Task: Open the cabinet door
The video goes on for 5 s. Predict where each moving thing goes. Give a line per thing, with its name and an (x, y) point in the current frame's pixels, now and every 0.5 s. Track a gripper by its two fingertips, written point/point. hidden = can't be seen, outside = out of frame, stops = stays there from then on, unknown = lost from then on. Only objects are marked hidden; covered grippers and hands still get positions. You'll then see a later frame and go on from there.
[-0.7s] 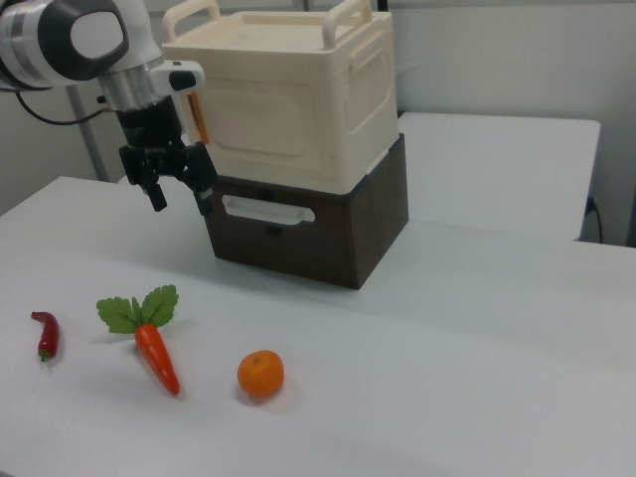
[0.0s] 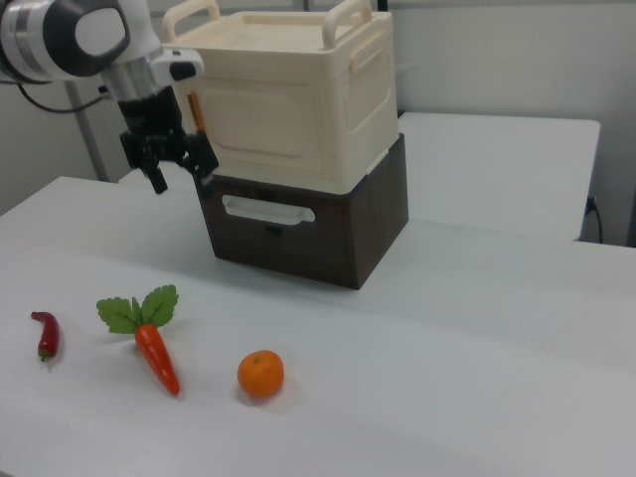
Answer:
cream cabinet door with orange handle: (254, 125) (254, 125) (254, 125) (254, 125) (254, 125) (251, 127) (248, 129) (245, 131) (243, 138) (242, 146) (249, 155)
gripper: (207, 197)/(165, 193) (201, 147)/(162, 143) (212, 120)/(173, 116) (208, 121)/(186, 121) (201, 118)/(193, 118) (196, 121)/(190, 121) (193, 125)/(175, 124) (192, 95)/(153, 94) (196, 66)/(156, 64) (198, 99)/(159, 99) (195, 121)/(153, 125)

